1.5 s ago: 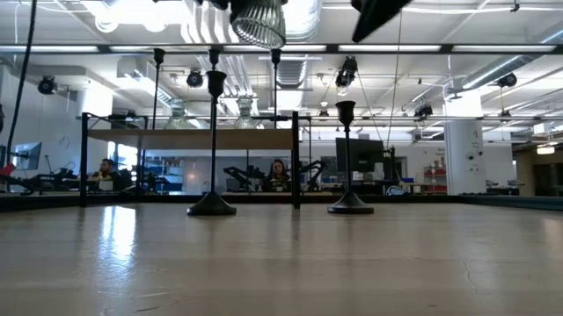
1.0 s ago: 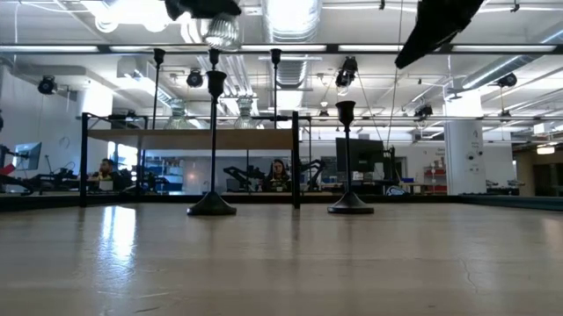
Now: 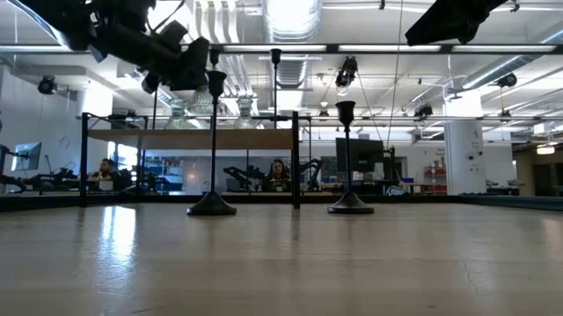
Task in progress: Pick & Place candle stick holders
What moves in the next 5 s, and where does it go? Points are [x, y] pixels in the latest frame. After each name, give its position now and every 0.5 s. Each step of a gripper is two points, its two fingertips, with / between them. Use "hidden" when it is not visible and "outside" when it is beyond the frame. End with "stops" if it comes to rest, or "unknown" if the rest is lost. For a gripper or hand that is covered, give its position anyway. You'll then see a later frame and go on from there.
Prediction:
ribbed clear glass candle holder: [201, 98] [202, 103] [203, 108] [204, 113] [205, 113] [206, 113] [206, 113] [206, 113] [208, 113] stops
robot's left gripper: [209, 85]/[216, 83] [211, 99]/[218, 98] [209, 111]/[217, 110] [208, 114]/[215, 113] [208, 114]/[216, 113] [210, 114]/[217, 113] [208, 116]/[217, 114] [209, 116]/[218, 113] [209, 115]/[221, 112] [210, 96]/[223, 89] [207, 67]/[216, 55]

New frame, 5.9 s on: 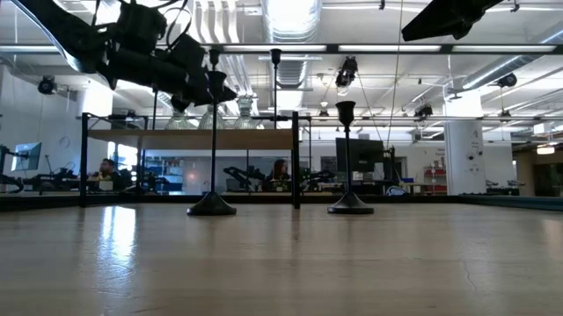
robot's left gripper: [233, 98]/[235, 96] [232, 95]/[232, 95] [225, 101]/[225, 101] [221, 104]/[221, 104] [220, 106]/[220, 106] [227, 72]/[227, 72] [192, 24]/[192, 24] [110, 29]/[110, 29] [40, 60]/[40, 60] [81, 69]/[80, 69] [3, 74]/[2, 74]

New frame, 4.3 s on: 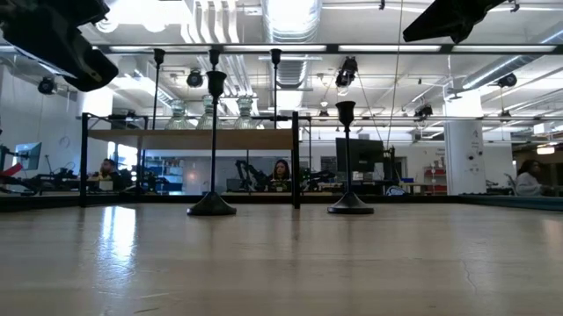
robot's left gripper: [76, 73]/[75, 73] [41, 69]/[40, 69] outside outside outside outside outside outside outside outside outside
robot's right gripper: [405, 35]/[405, 38] [405, 36]/[405, 38] [403, 32]/[403, 34] [400, 24]/[400, 28] stops

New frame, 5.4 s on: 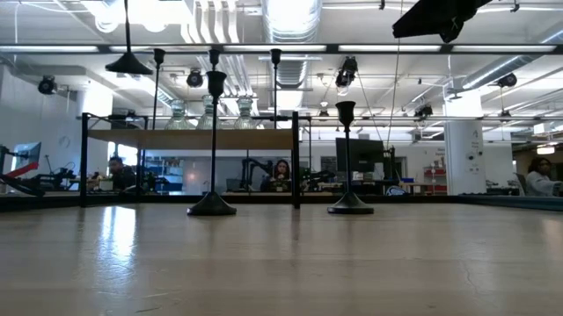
tall black candlestick holder: [128, 12] [131, 29] [143, 52] [158, 71] [166, 76] stops
robot's left gripper: outside [143, 7]/[144, 7] [159, 35]/[160, 35] [172, 55]/[172, 55] [179, 63]/[179, 63] [178, 67]/[179, 67] [177, 69]/[177, 69] [175, 70]/[179, 69] [173, 67]/[182, 64] [154, 61]/[163, 57] [135, 31]/[133, 16]
robot's right gripper: [394, 30]/[394, 34] [382, 22]/[382, 26] [380, 27]/[380, 31] [380, 28]/[381, 32] [380, 28]/[381, 32] [380, 29]/[381, 33] [380, 29]/[381, 33] [380, 29]/[381, 33] [380, 28]/[381, 33] [382, 32]/[382, 36] [370, 46]/[371, 51]

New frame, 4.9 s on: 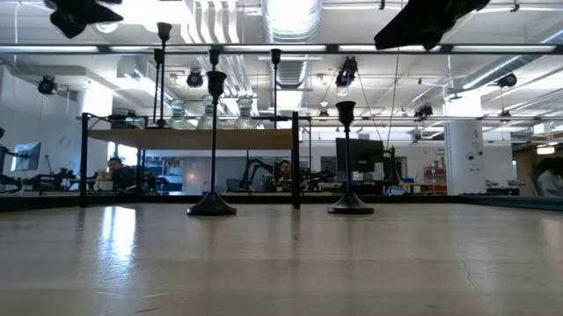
tall black candlestick holder: [214, 143] [214, 143] [214, 143] [214, 143] [214, 143] [214, 143] [214, 143] [214, 142] [215, 140] [213, 108] [203, 69]
robot's left gripper: [137, 37]/[137, 24] [125, 15]/outside [128, 23]/[120, 5] [121, 60]/[108, 38] [150, 81]/[140, 68] [171, 111]/[165, 104] [197, 126]/[193, 121] [214, 139]/[212, 134] [222, 139]/[221, 134] [225, 98]/[225, 97] [208, 63]/[208, 62]
robot's right gripper: [375, 41]/[376, 46] [308, 55]/[309, 60] [243, 92]/[246, 96] [243, 97]/[246, 101] [298, 32]/[297, 38] outside/[398, 1] [441, 31]/[439, 33] [442, 50]/[441, 51] [440, 54]/[439, 56] stops

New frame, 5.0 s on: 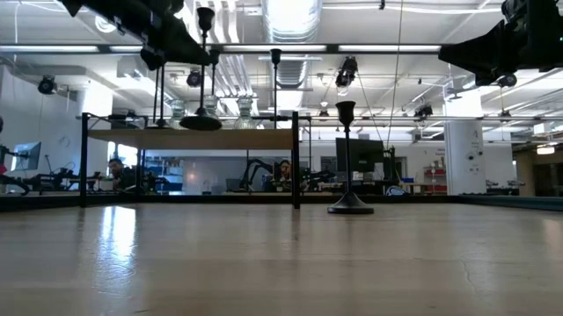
tall black candlestick holder: [203, 68] [200, 69] [201, 75] [201, 79] [195, 66] [190, 54] [193, 62] [196, 70] [199, 77] stops
robot's left gripper: [208, 62]/[208, 61] [204, 64]/[205, 64] [205, 71]/[206, 71] [205, 76]/[205, 75] [207, 62]/[207, 61] [194, 46]/[195, 46] [202, 57]/[203, 57] [203, 67]/[204, 67] [201, 73]/[203, 73] [204, 75]/[205, 75] [204, 77]/[205, 77]
robot's right gripper: [440, 54]/[439, 56] [440, 54]/[439, 56] [440, 55]/[439, 57] [440, 55]/[439, 57] [440, 56]/[439, 58] [440, 57]/[439, 58] [440, 57]/[439, 58] [439, 63]/[438, 64] stops

